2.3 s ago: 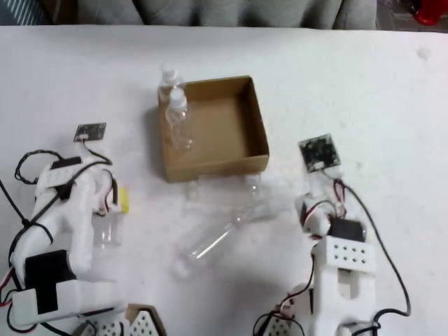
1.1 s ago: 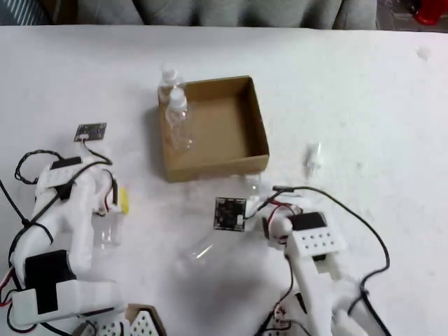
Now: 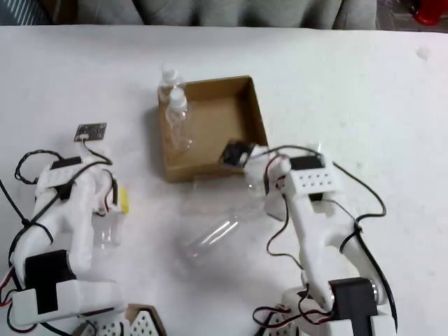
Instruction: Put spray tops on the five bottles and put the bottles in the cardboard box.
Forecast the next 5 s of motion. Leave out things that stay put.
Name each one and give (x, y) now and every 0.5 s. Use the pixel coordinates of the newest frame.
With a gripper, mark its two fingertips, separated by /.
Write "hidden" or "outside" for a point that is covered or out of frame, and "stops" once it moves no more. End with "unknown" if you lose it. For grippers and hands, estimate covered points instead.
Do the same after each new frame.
clear plastic bottle: (107, 219) (107, 219) (107, 219) (109, 219) (109, 219) (109, 219) (109, 216) (101, 174) (105, 150) (121, 153) (138, 155)
white spray top with tube: (270, 209) hidden hidden (303, 161) (249, 167) (202, 191) (162, 191) (179, 117) (189, 62) (165, 46) (141, 29)
left gripper: (94, 209)/(124, 209) (94, 209)/(124, 209) (94, 209)/(124, 209) (95, 209)/(126, 209) (95, 209)/(126, 209) (95, 209)/(126, 209) (95, 205)/(125, 205) (85, 170)/(117, 170) (89, 146)/(124, 147) (106, 141)/(144, 145) (122, 136)/(164, 142)
right gripper: (273, 213)/(276, 203) (281, 208)/(287, 200) (290, 200)/(302, 195) (289, 163)/(312, 163) (231, 161)/(257, 157) (180, 192)/(204, 177) (135, 196)/(155, 173) (151, 116)/(175, 96) (163, 56)/(193, 42) (139, 40)/(174, 29) (115, 24)/(155, 15)

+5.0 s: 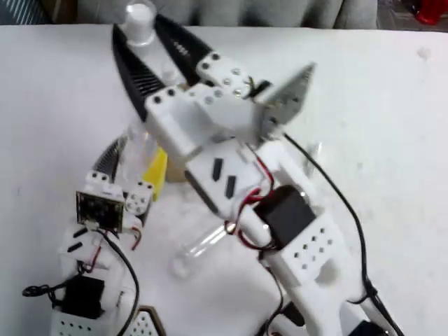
clear plastic bottle: (138, 155) (139, 156) (140, 157) (140, 157) (133, 156) (126, 158) (125, 158) (125, 158) (138, 153) (142, 147) (147, 141)
white spray top with tube: (141, 29) (137, 30) (132, 31) (129, 34) (125, 52) (116, 76) (109, 102) (110, 112) (130, 121) (131, 110) (132, 98)
left gripper: (122, 136)/(164, 142) (124, 138)/(165, 145) (126, 140)/(167, 147) (125, 139)/(167, 148) (117, 139)/(158, 146) (109, 140)/(146, 149) (107, 140)/(143, 150) (108, 140)/(143, 150) (119, 139)/(165, 133) (126, 134)/(167, 128) (132, 129)/(169, 124)
right gripper: (115, 24)/(155, 15) (111, 26)/(148, 18) (106, 28)/(141, 20) (105, 32)/(138, 23) (104, 50)/(132, 39) (95, 79)/(120, 65) (90, 97)/(113, 84) (109, 84)/(122, 78) (232, 91)/(245, 88) (201, 134)/(211, 130) (170, 177)/(177, 171)

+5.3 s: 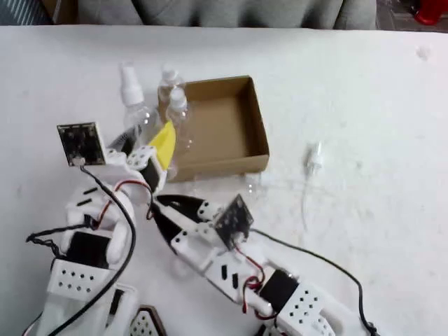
clear plastic bottle: (149, 137) (151, 148) (154, 156) (157, 152) (159, 147) (160, 143) (161, 139) (165, 139) (170, 139) (175, 141) (176, 142)
white spray top with tube: (133, 92) (136, 104) (138, 114) (135, 120) (136, 120) (144, 112) (151, 104) (157, 103) (163, 104) (168, 106) (169, 108)
left gripper: (137, 127)/(171, 121) (137, 138)/(173, 134) (137, 146)/(175, 143) (138, 143)/(177, 139) (140, 139)/(179, 134) (144, 132)/(183, 127) (147, 126)/(186, 121) (151, 125)/(188, 122) (156, 126)/(192, 124) (161, 128)/(197, 126) (162, 130)/(197, 129)
right gripper: (151, 202)/(157, 196) (146, 206)/(152, 196) (146, 206)/(152, 195) (165, 191)/(170, 184) (179, 181)/(184, 176) (186, 177)/(191, 173) (193, 173)/(199, 169) stops

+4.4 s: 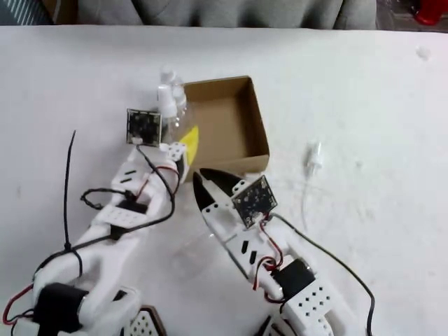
clear plastic bottle: (174, 141) (176, 141) (176, 145) (177, 146) (177, 147) stops
white spray top with tube: (167, 106) (169, 107) (171, 113) (173, 117) (174, 120) (176, 124) (178, 129) stops
left gripper: (160, 127)/(197, 125) (162, 129)/(197, 127) (162, 136)/(197, 135) (162, 136)/(200, 137) (161, 137)/(202, 139) (161, 137)/(206, 141) (158, 139)/(214, 147) (150, 154)/(207, 162) (139, 181)/(196, 185) (127, 192)/(165, 194) (115, 203)/(135, 204)
right gripper: (195, 172)/(200, 169) (195, 172)/(200, 169) (195, 172)/(200, 169) (195, 172)/(201, 168) (196, 171)/(201, 168) (196, 171)/(202, 167) (196, 171)/(202, 167) (196, 171)/(202, 167) (197, 174)/(203, 171) (202, 191)/(209, 188) (207, 209)/(215, 205)

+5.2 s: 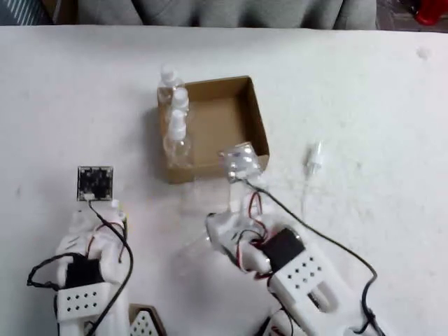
right gripper: (209, 216)/(217, 211) (210, 222)/(225, 229) (219, 220)/(238, 233) (238, 205)/(258, 215) (273, 193)/(295, 199) (320, 182)/(343, 184) (349, 173)/(374, 173) (351, 165)/(376, 165) (354, 148)/(378, 148) (325, 146)/(351, 143) (317, 148)/(339, 145)

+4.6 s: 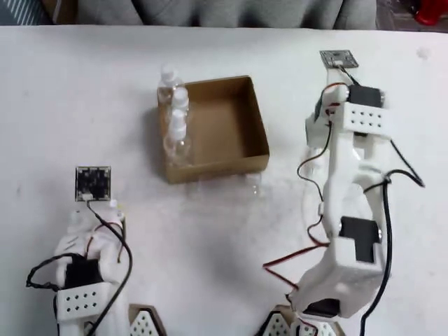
white spray top with tube: (312, 167) (313, 166) (313, 166) (314, 165) hidden hidden hidden (223, 236) stops
left gripper: (109, 207)/(121, 207) (109, 207)/(121, 207) (110, 207)/(122, 207) (110, 207)/(122, 207) (110, 207)/(122, 207) (110, 207)/(122, 207) (110, 207)/(122, 207) (120, 208)/(135, 209) (147, 212)/(164, 213) (186, 219)/(205, 219) (210, 223)/(231, 223)
right gripper: (319, 146)/(346, 141) (316, 149)/(337, 146) (313, 152)/(329, 151) (300, 167)/(312, 166) (274, 200)/(285, 196) (245, 220)/(255, 215) (214, 232)/(225, 226) (267, 214)/(281, 210) (288, 205)/(303, 202) (287, 201)/(303, 199) (287, 200)/(302, 197)

